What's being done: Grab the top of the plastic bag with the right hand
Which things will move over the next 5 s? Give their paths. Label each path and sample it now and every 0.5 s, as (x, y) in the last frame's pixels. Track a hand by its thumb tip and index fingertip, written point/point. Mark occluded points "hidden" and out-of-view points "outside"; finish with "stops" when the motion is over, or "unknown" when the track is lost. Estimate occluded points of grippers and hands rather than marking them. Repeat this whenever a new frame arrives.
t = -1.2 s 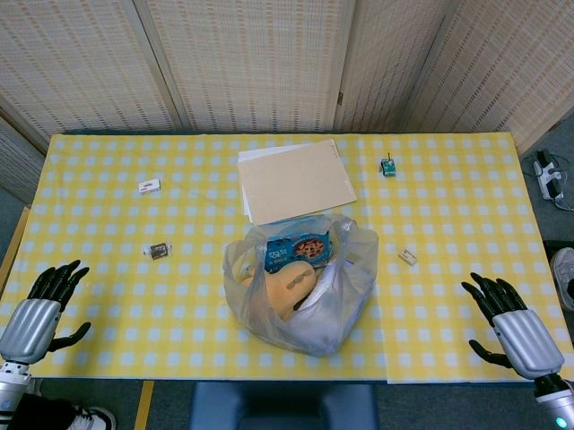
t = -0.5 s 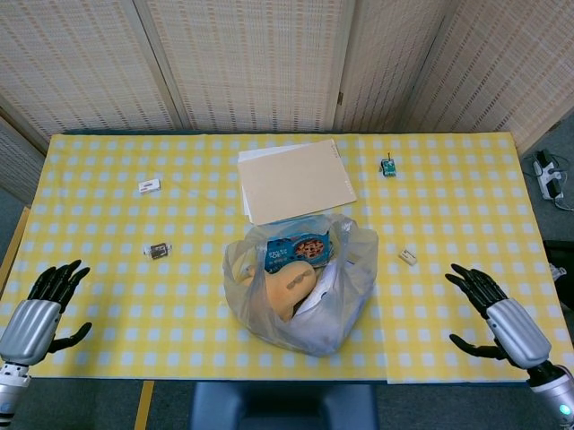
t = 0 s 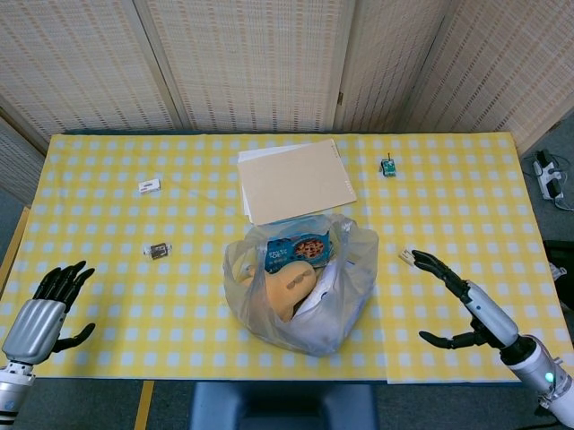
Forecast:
left robot hand: (94, 324)/(94, 269) (91, 323)/(91, 267) (89, 321)/(87, 266) (87, 321)/(85, 265) (86, 321)/(83, 265) (85, 322)/(82, 265) (84, 322)/(82, 265) (84, 322)/(81, 266) (82, 322)/(78, 266) stops
right robot hand: (420, 333)/(413, 252) (417, 315)/(395, 233) (405, 303)/(373, 226) (390, 305)/(357, 230) (375, 307)/(342, 233) (359, 308)/(326, 235) (342, 311)/(306, 237) (330, 327)/(290, 252) (312, 331)/(276, 257) (293, 330)/(258, 258) (273, 331)/(235, 258)

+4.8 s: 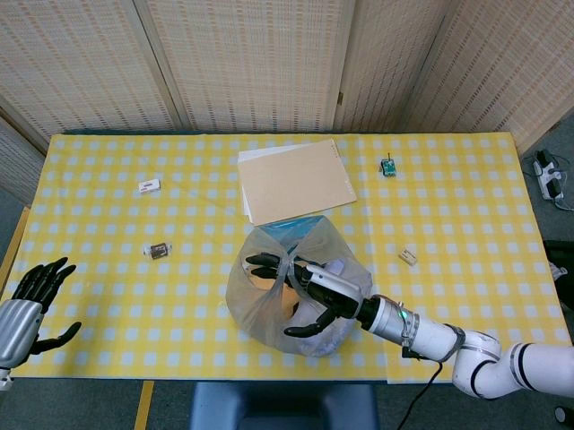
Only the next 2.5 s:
translucent plastic bag of groceries: (298, 287) (291, 292) (286, 291) (281, 290) (278, 287) (278, 283)
right robot hand: (284, 331)/(246, 259) (256, 330)/(218, 256) (236, 318)/(198, 247) (223, 300)/(187, 252) (232, 261)/(214, 259) (249, 228)/(252, 256)
human hand: outside outside (515, 428)/(488, 407) (506, 419)/(481, 392) (502, 411)/(480, 387) (506, 416)/(481, 385)

